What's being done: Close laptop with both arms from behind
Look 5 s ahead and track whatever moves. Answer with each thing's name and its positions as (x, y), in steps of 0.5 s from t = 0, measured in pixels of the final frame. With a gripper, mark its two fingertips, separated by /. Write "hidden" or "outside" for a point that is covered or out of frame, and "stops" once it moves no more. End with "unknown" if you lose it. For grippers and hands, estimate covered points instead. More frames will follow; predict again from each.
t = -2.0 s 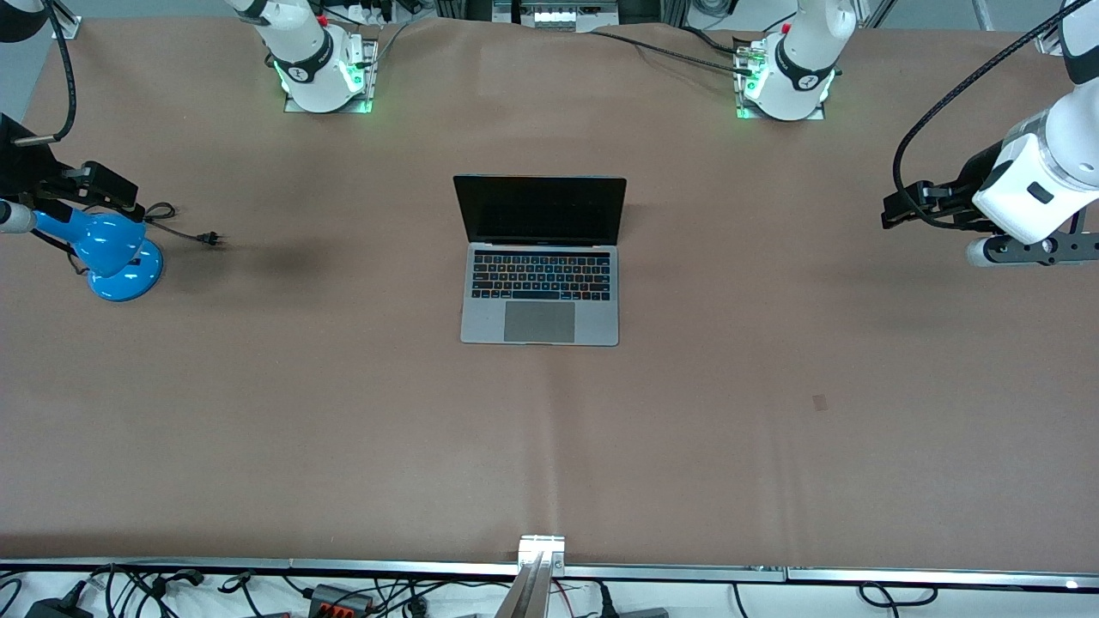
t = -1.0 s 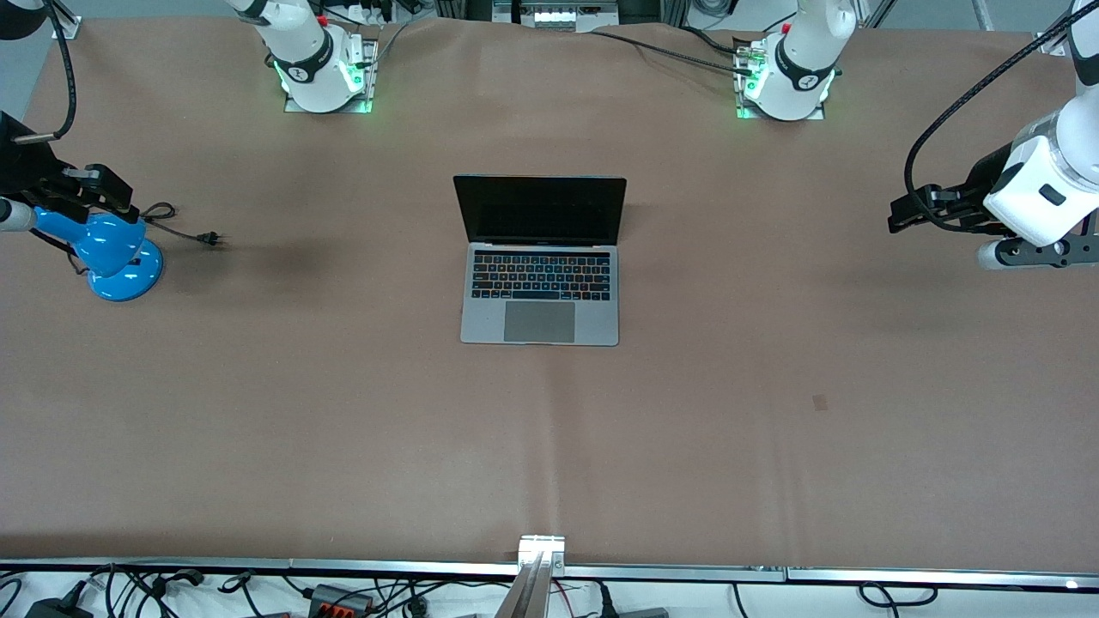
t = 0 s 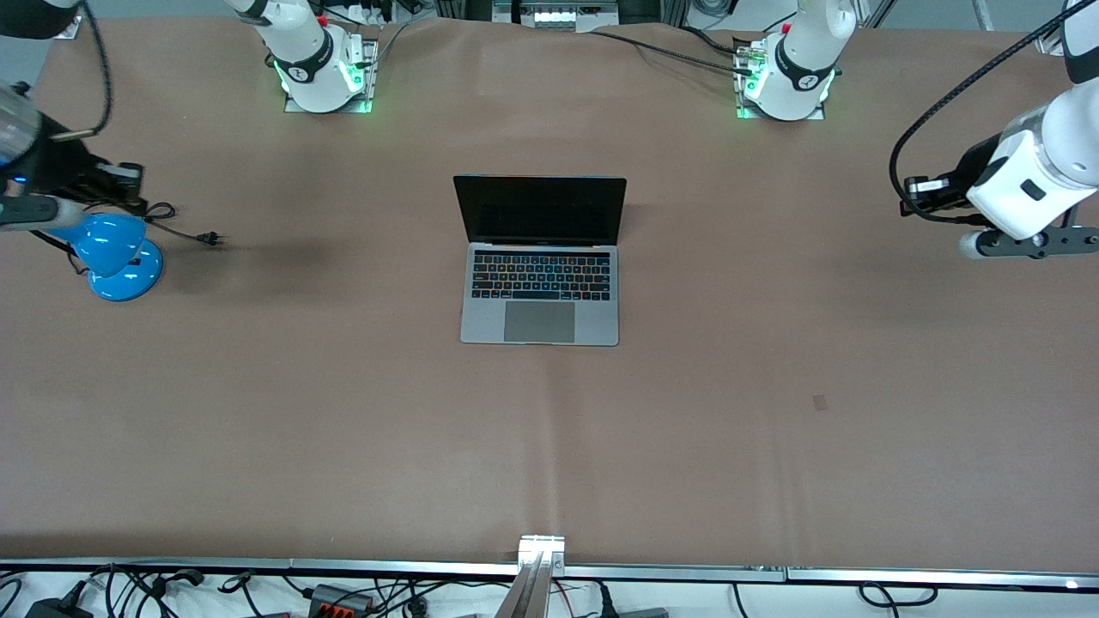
silver laptop: (539, 259) (539, 259) (539, 259) (539, 259) (539, 259) (539, 261) (539, 271) (539, 285) (539, 294) stops
robot's left gripper: (901, 210)/(919, 209) (779, 196)/(780, 196) (674, 158)/(675, 158) (634, 134)/(634, 135) (619, 147)/(620, 147) (611, 171)/(611, 171) (608, 199)/(608, 199) (608, 227)/(608, 227) (609, 254)/(609, 254) (610, 281)/(610, 281) (605, 297)/(605, 297)
robot's right gripper: (142, 210)/(143, 210) (241, 191)/(241, 191) (365, 156)/(365, 156) (430, 138)/(430, 137) (456, 145)/(456, 145) (465, 160)/(466, 160) (468, 167)/(469, 166) (483, 195)/(484, 195) (491, 243)/(492, 243) (483, 293)/(483, 293) (481, 311)/(482, 311)

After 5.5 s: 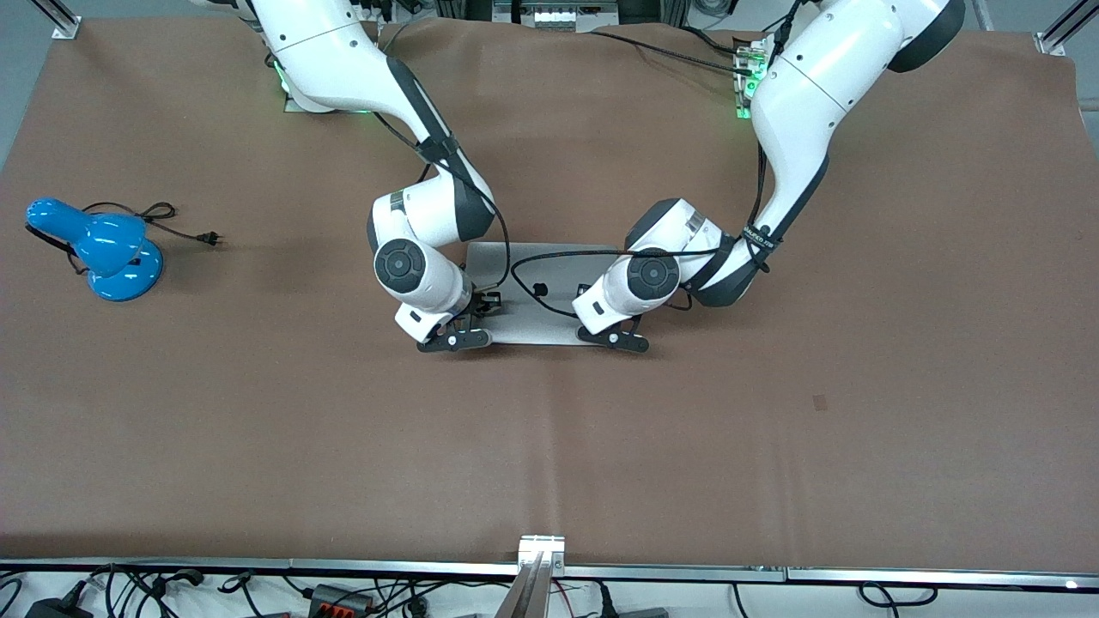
robot's left gripper: (601, 302)/(601, 302) (611, 305)/(612, 305) (652, 307)/(652, 307) (762, 292)/(764, 292) (856, 247)/(877, 245) (877, 230)/(942, 220) (882, 229)/(947, 217) (873, 226)/(939, 216) stops
robot's right gripper: (478, 312)/(479, 312) (471, 322)/(471, 322) (405, 323)/(406, 323) (288, 297)/(307, 298) (189, 296)/(251, 304) (117, 309)/(178, 316) (39, 297)/(106, 302) (64, 265)/(129, 269) (70, 210)/(134, 213) stops

